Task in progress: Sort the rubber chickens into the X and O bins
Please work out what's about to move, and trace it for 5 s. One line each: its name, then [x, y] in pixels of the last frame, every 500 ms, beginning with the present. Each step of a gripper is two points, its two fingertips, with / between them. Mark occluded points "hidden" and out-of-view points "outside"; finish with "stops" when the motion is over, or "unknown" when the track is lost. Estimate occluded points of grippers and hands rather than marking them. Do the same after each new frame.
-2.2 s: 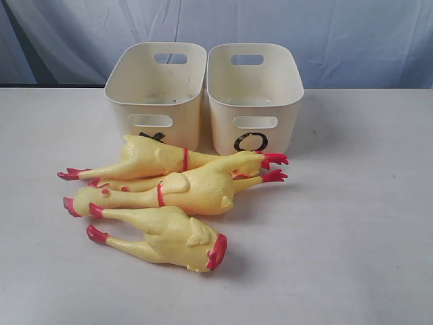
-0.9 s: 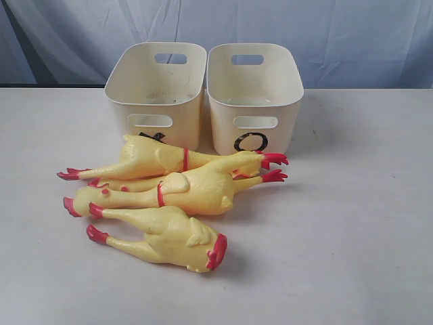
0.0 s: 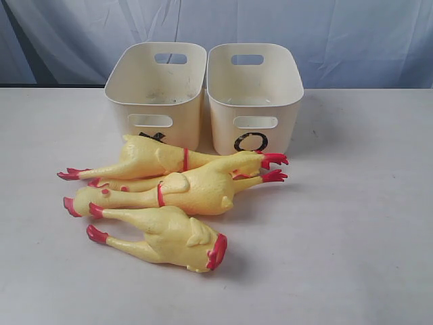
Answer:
headless rubber chicken: [169, 238] [169, 238] [169, 238] [169, 238] [169, 238] [169, 238] [169, 238] [169, 238] [169, 238] [178, 243] [188, 250]
robot's left gripper: outside outside outside outside [25, 209]/[26, 209] [41, 195]/[44, 200] [106, 198]/[108, 232] [115, 202]/[111, 240] [134, 209]/[128, 241] [137, 217]/[135, 228] [149, 240]/[148, 250]

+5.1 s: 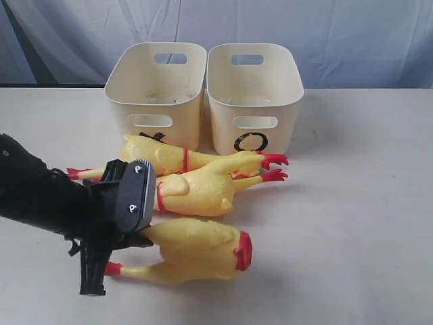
headless rubber chicken: [189, 251] [185, 157] [151, 183] [136, 172] [147, 106] [165, 55] [169, 23] [173, 47] [163, 56] [168, 96] [168, 99]
robot's left gripper: [150, 237]/[149, 247] [145, 169]/[149, 178] [106, 204]/[112, 210] [95, 194]/[101, 200] [109, 127]/[116, 133] [128, 59]/[134, 65] [136, 26]/[142, 29] [147, 59]/[152, 62] [135, 67]/[141, 71] [129, 65]/[145, 75] [132, 59]/[149, 68]

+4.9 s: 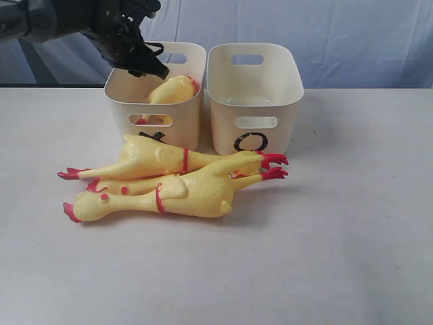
robot's left gripper: [131, 63]/[148, 73] [115, 33]/[134, 43] [82, 25]/[105, 37] [35, 59]/[60, 73] outside/[22, 125] outside outside outside stops
robot's right gripper: outside outside outside outside outside outside outside outside [327, 114]/[328, 114] [213, 158]/[213, 157] [138, 192]/[138, 192]

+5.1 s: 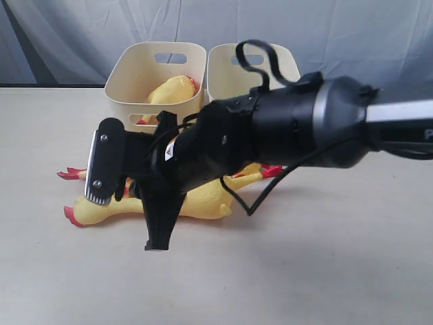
whole rubber chicken: [183, 194] [183, 194] [183, 194] [183, 194] [183, 194] [183, 194] [183, 195] [182, 203] [156, 194] [145, 149] [176, 112]
robot's right gripper: [133, 197]/[133, 197] [115, 206]/[117, 186] [95, 212]/[101, 175] [106, 231]/[108, 195] [109, 230]/[109, 200] [115, 219]/[119, 190] [122, 225]/[125, 198] [121, 219]/[123, 205] [86, 188]/[95, 175] [55, 99]/[73, 93] [82, 32]/[103, 31]

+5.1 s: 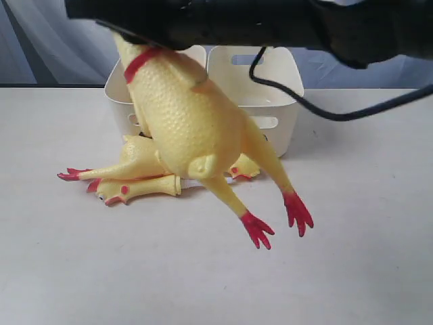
whole rubber chicken: [184, 105] [300, 26] [381, 4] [367, 5] [321, 3] [291, 16] [268, 37] [249, 57] [245, 70] [244, 75] [256, 77]
robot's right gripper: [95, 10]/[116, 11] outside outside outside outside outside outside outside/[253, 2] [238, 16]/[246, 21] [231, 18]/[241, 25] [228, 17]/[241, 26]

